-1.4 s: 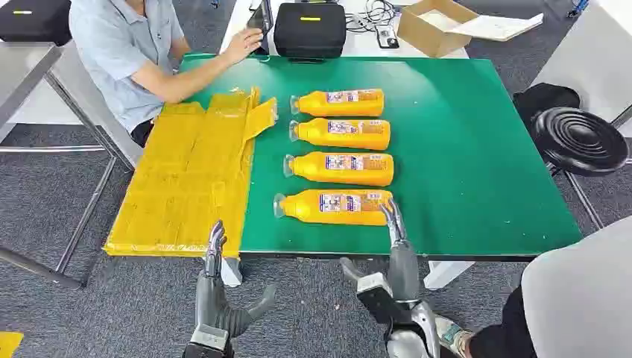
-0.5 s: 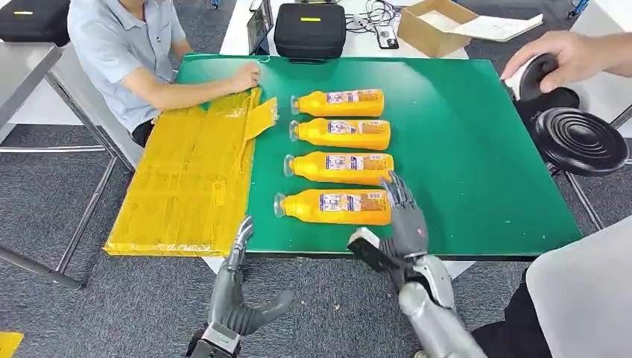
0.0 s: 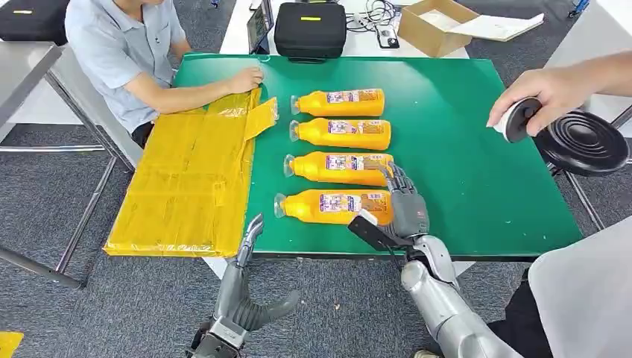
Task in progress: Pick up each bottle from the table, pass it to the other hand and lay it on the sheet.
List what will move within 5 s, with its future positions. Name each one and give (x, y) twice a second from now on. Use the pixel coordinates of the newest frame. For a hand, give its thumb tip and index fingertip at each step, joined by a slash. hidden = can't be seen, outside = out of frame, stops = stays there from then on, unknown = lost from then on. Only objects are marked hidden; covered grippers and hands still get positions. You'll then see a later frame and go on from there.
orange detergent bottle: (337, 207) (337, 204) (337, 201) (337, 198) (338, 195) (335, 176) (333, 160) (255, 197) (217, 233) (200, 238) (187, 240)
white and black VR controller: (519, 118) (506, 126) (492, 135) (496, 136) (570, 109) (608, 111) hidden hidden hidden hidden hidden
left robot hand: (298, 294)/(261, 215) (305, 292)/(272, 212) (312, 291)/(283, 209) (318, 289)/(291, 206) (317, 288)/(290, 205) (276, 260)/(244, 208) (248, 242)/(211, 207) (259, 262)/(222, 205) (250, 254)/(226, 193) (239, 255)/(226, 201) (228, 255)/(220, 208)
right robot hand: (361, 218)/(381, 169) (361, 216)/(377, 174) (360, 215)/(372, 178) (360, 215)/(369, 183) (361, 215)/(371, 186) (347, 215)/(368, 182) (334, 213)/(365, 177) (280, 244)/(293, 195) (265, 271)/(257, 215) (247, 279)/(241, 217) (234, 287)/(231, 220)
human hand (bare wrist) on the right: (530, 132)/(489, 125) (513, 141)/(478, 131) (496, 151)/(467, 138) (499, 149)/(472, 138) (585, 106)/(539, 110) (618, 112)/(577, 115) (630, 163)/(600, 153) outside outside outside outside

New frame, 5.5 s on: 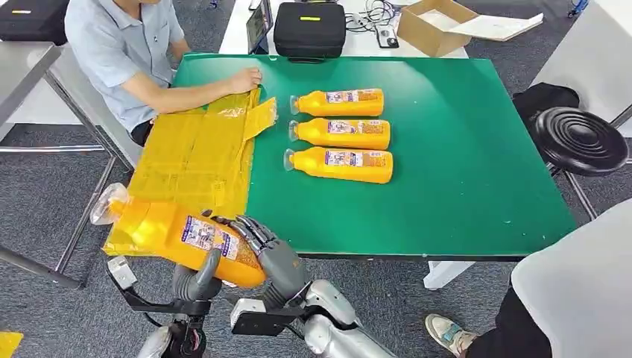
orange detergent bottle: (181, 237) (177, 202) (174, 187) (197, 185) (209, 191) (213, 195) (214, 196) (213, 196) (213, 196) (203, 135) (199, 102)
orange detergent bottle: (341, 165) (341, 165) (341, 165) (341, 165) (341, 165) (341, 165) (341, 165) (352, 201) (354, 210) stops
white and black VR controller: hidden hidden hidden hidden hidden hidden hidden hidden hidden (616, 26) (592, 43)
white and black VR controller: hidden hidden (468, 158) (455, 167) (462, 162) (529, 121) hidden hidden hidden hidden hidden
left robot hand: (216, 251)/(208, 212) (215, 208)/(192, 183) (207, 197)/(190, 179) (212, 201)/(201, 168) (223, 205)/(209, 168) (242, 209)/(227, 164) (256, 202)/(236, 155) (226, 181)/(188, 145) (217, 178)/(173, 139) (187, 208)/(127, 165) (179, 218)/(112, 172)
right robot hand: (228, 295)/(229, 222) (241, 313)/(238, 238) (239, 311)/(238, 239) (220, 320)/(212, 248) (209, 323)/(199, 249) (207, 322)/(196, 248) (211, 323)/(200, 250) (215, 328)/(209, 252) (219, 329)/(214, 253) (305, 279)/(317, 218) (352, 248)/(372, 195)
human hand (seated person) on the left: (257, 72)/(262, 75) (257, 72)/(262, 75) (257, 72)/(262, 75) (257, 72)/(262, 75) (257, 72)/(263, 75) (251, 60)/(252, 55) (287, 121)/(292, 127) (310, 182)/(322, 189) (289, 175)/(290, 188) (248, 124)/(237, 135) (233, 105)/(222, 113)
human hand (bare wrist) on the right: outside outside outside outside outside outside outside outside (631, 55)/(621, 47) (625, 38)/(605, 23) (597, 49)/(572, 31)
human hand (red bracelet) on the right: outside (600, 161)/(585, 208) (474, 115)/(432, 139) (455, 133)/(418, 154) (463, 129)/(426, 155) (536, 82)/(482, 114) (617, 118)/(591, 133) outside outside outside outside

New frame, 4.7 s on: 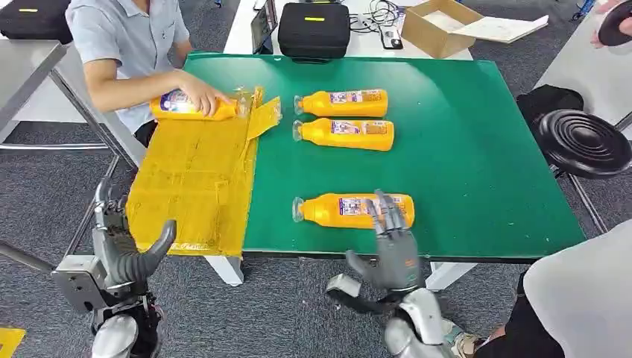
orange detergent bottle: (354, 211) (353, 209) (353, 206) (352, 205) (350, 206) (347, 203) (333, 197) (351, 173) (311, 191) (229, 235) (225, 238)
white and black VR controller: (616, 26) (577, 54) (537, 82) (503, 106) (492, 111) (509, 103) (594, 47) hidden hidden hidden hidden
left robot hand: (172, 222)/(105, 179) (184, 215)/(117, 167) (196, 207)/(129, 156) (209, 200)/(145, 146) (227, 198)/(173, 143) (234, 199)/(184, 147) (218, 196)/(167, 162) (238, 236)/(201, 197) (250, 252)/(222, 202) (245, 245)/(221, 190) (242, 250)/(218, 193)
right robot hand: (349, 254)/(368, 201) (355, 243)/(375, 191) (361, 232)/(382, 180) (367, 223)/(386, 174) (367, 222)/(383, 182) (365, 223)/(379, 186) (353, 231)/(366, 192) (355, 218)/(380, 181) (320, 235)/(342, 194) (258, 275)/(267, 222) (253, 275)/(263, 223)
human hand (seated person) on the left: (230, 101)/(215, 109) (235, 108)/(227, 116) (241, 116)/(238, 122) (245, 122)/(247, 128) stops
human hand (bare wrist) on the right: (622, 30)/(597, 11) (580, 62)/(555, 45) (538, 94)/(512, 79) (501, 121)/(476, 107) (489, 127)/(470, 113) (510, 109)/(487, 104) (605, 30)/(570, 35) (630, 76)/(605, 81) outside outside outside

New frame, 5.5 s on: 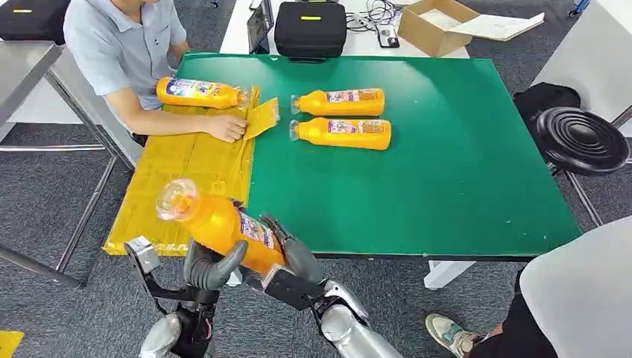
orange detergent bottle: (226, 231) (222, 212) (211, 190) (187, 171) (197, 171) (200, 199) (205, 200) (206, 200) (205, 196) (197, 168) (193, 115)
orange detergent bottle: (343, 133) (343, 133) (343, 133) (343, 133) (343, 133) (343, 136) (347, 160) (351, 209) stops
white and black VR controller: hidden hidden hidden hidden hidden hidden hidden hidden hidden (574, 52) (510, 108)
white and black VR controller: hidden hidden hidden (596, 133) (487, 173) (477, 172) (533, 129) (606, 89) hidden hidden hidden
left robot hand: (244, 243)/(237, 203) (243, 219)/(233, 184) (237, 194)/(224, 173) (210, 177)/(200, 153) (218, 192)/(212, 146) (224, 214)/(218, 176) (235, 212)/(227, 173) (253, 197)/(235, 158) (213, 175)/(168, 141) (156, 191)/(84, 159) (183, 208)/(108, 159)
right robot hand: (248, 281)/(263, 217) (246, 281)/(255, 212) (255, 277)/(247, 206) (272, 267)/(272, 209) (265, 273)/(259, 212) (245, 290)/(224, 228) (229, 302)/(210, 237) (228, 302)/(213, 237) (242, 302)/(231, 235) (296, 283)/(307, 213) (363, 242)/(386, 185)
human hand (seated person) on the left: (245, 122)/(247, 127) (245, 122)/(246, 127) (244, 122)/(245, 127) (245, 113)/(248, 119) (259, 85)/(263, 93) (308, 113)/(311, 125) (322, 149)/(310, 162) (315, 191)/(306, 205) (281, 172)/(282, 181) (220, 164)/(206, 175) (214, 113)/(202, 123)
human hand (bare wrist) on the right: outside outside outside outside outside outside outside outside outside (585, 60)/(546, 50) (521, 118)/(484, 111)
human hand (red bracelet) on the right: outside outside outside (604, 97)/(568, 115) (493, 132)/(447, 151) (480, 133)/(434, 161) (538, 90)/(485, 129) (576, 64)/(539, 99) outside outside outside

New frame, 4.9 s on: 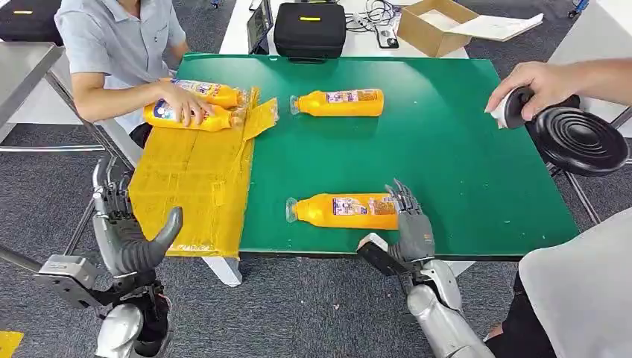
orange detergent bottle: (351, 211) (348, 210) (346, 210) (345, 210) (343, 208) (340, 201) (334, 186) (313, 177) (278, 200) (248, 225) (237, 210)
white and black VR controller: (513, 107) (497, 113) (480, 120) (471, 127) (465, 133) (506, 91) (592, 76) (614, 101) hidden hidden hidden
left robot hand: (178, 209)/(101, 160) (202, 204)/(139, 152) (227, 200)/(176, 145) (238, 198)/(193, 141) (239, 198)/(195, 143) (235, 195)/(189, 140) (244, 205)/(199, 154) (273, 240)/(245, 184) (284, 259)/(260, 193) (278, 250)/(254, 182) (268, 234)/(249, 178)
right robot hand: (363, 243)/(386, 186) (363, 236)/(384, 184) (363, 228)/(382, 182) (364, 225)/(382, 181) (363, 223)/(379, 189) (362, 223)/(379, 194) (355, 220)/(372, 187) (336, 219)/(354, 179) (306, 239)/(318, 192) (278, 266)/(278, 212) (262, 263)/(274, 213)
human hand (seated person) on the left: (213, 110)/(201, 121) (215, 124)/(206, 133) (216, 139)/(211, 146) (216, 144)/(213, 151) (216, 144)/(213, 151) (216, 145)/(213, 152) (216, 145)/(213, 152) (215, 142)/(214, 150) stops
human hand (bare wrist) on the right: (525, 116)/(487, 110) (504, 126)/(473, 116) (482, 135)/(459, 123) (471, 141)/(450, 131) (466, 145)/(445, 136) (513, 92)/(483, 92) (609, 51)/(567, 69) (627, 102)/(589, 123) (629, 167)/(597, 185) (631, 213)/(619, 222) (630, 198)/(611, 210)

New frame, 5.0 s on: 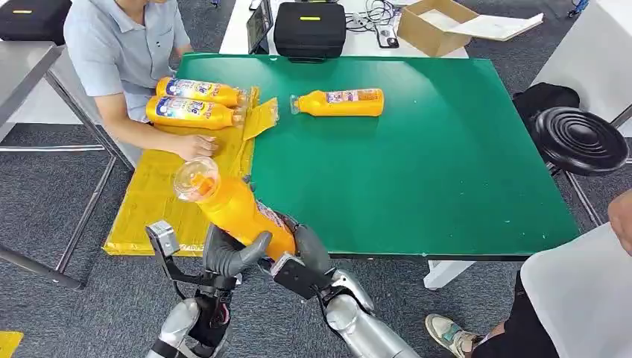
orange detergent bottle: (237, 210) (238, 210) (235, 194) (213, 164) (212, 172) (208, 183) (210, 187) stops
orange detergent bottle: (340, 103) (340, 103) (340, 103) (340, 103) (340, 103) (340, 103) (340, 103) (340, 103) (344, 152) (351, 209) (346, 207)
white and black VR controller: hidden hidden hidden hidden hidden hidden hidden hidden (628, 49) (592, 78) (529, 81)
white and black VR controller: hidden hidden hidden hidden (456, 188) (478, 175) (553, 144) hidden hidden hidden hidden
left robot hand: (268, 234)/(249, 178) (268, 233)/(248, 188) (261, 217)/(233, 179) (233, 186)/(199, 150) (223, 192)/(209, 151) (216, 203)/(210, 159) (228, 206)/(223, 158) (230, 179)/(212, 127) (198, 161)/(161, 113) (183, 200)/(130, 156) (222, 232)/(176, 178)
right robot hand: (262, 263)/(274, 213) (262, 267)/(273, 211) (264, 279)/(268, 207) (245, 289)/(249, 226) (229, 297)/(228, 236) (218, 304)/(213, 243) (213, 306)/(206, 247) (214, 309)/(205, 251) (225, 310)/(227, 238) (275, 284)/(285, 215) (355, 243)/(366, 191)
human hand (seated person) on the left: (215, 139)/(216, 148) (215, 139)/(216, 148) (213, 140)/(214, 149) (209, 140)/(211, 149) (213, 140)/(215, 149) (215, 140)/(216, 148) (215, 140)/(215, 148) (271, 111)/(266, 122) (313, 145)/(301, 157) (314, 200)/(304, 208) (256, 162)/(251, 193)
human hand (bare wrist) on the right: (630, 198)/(611, 210) (631, 191)/(616, 201) (628, 182)/(608, 195) (626, 168)/(601, 183) outside outside outside outside (631, 51)/(617, 36) (601, 94)/(564, 72) (528, 96)/(499, 77)
human hand (red bracelet) on the right: outside outside outside (610, 206)/(597, 248) (507, 170)/(466, 205) (486, 137)/(432, 177) (573, 100)/(491, 148) outside outside outside outside

